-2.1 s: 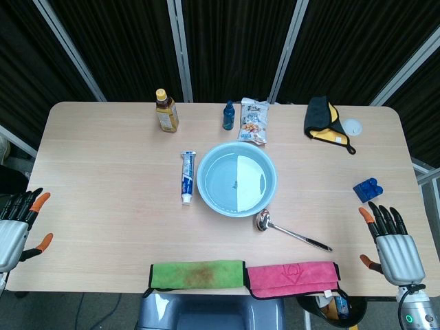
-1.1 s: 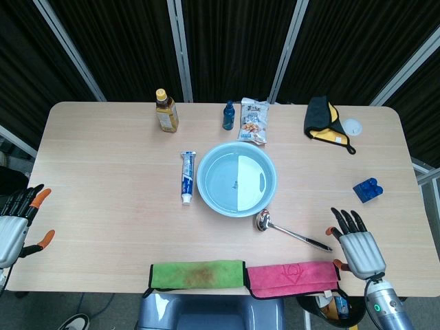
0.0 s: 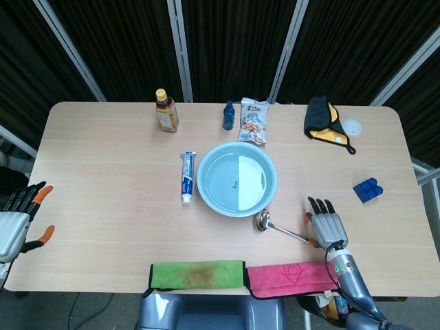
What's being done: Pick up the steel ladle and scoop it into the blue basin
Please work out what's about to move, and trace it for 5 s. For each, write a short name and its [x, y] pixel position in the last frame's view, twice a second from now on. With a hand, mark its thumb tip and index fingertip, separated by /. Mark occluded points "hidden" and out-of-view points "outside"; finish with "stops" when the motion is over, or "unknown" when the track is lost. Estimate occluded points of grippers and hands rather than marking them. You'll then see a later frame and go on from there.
steel ladle: [289, 232] [289, 232] [289, 232] [289, 232] [289, 232] [290, 236] [291, 244] [297, 242] [304, 239] [310, 241] [310, 240]
right robot hand: [308, 240]/[306, 223] [306, 243]/[303, 227] [304, 245]/[299, 229] [302, 243]/[297, 229] [302, 240]/[299, 232] [303, 237]/[300, 232] [303, 238]/[301, 232] [311, 238]/[308, 233] [320, 237]/[318, 232] [329, 240]/[326, 234] [329, 239]/[327, 233]

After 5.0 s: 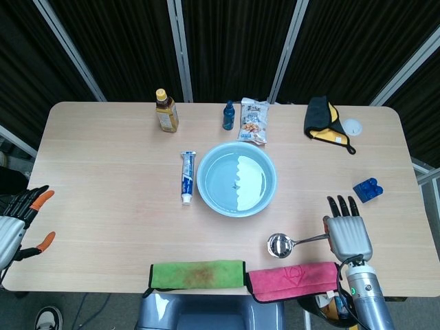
steel ladle: [310, 240] [300, 228] [283, 216] [268, 202] [255, 192] [250, 182] [252, 175] [257, 178] [262, 178] [268, 182] [267, 189]
left robot hand: [54, 232]/[54, 191] [50, 228]/[47, 187] [47, 221]/[42, 179] [44, 217]/[37, 176] [41, 214]/[33, 173] [43, 212]/[36, 173] [47, 212]/[42, 173] [50, 212]/[45, 173] [50, 213]/[44, 173] [53, 213]/[49, 174] [53, 212]/[49, 173]
right robot hand: [329, 239]/[327, 233] [318, 226]/[315, 220] [301, 213]/[299, 207] [287, 198]/[285, 192] [273, 187]/[270, 181] [268, 176]/[265, 170] [270, 167]/[267, 161] [274, 171]/[271, 165] [280, 173]/[278, 167] [287, 178]/[285, 172] [285, 186]/[283, 180]

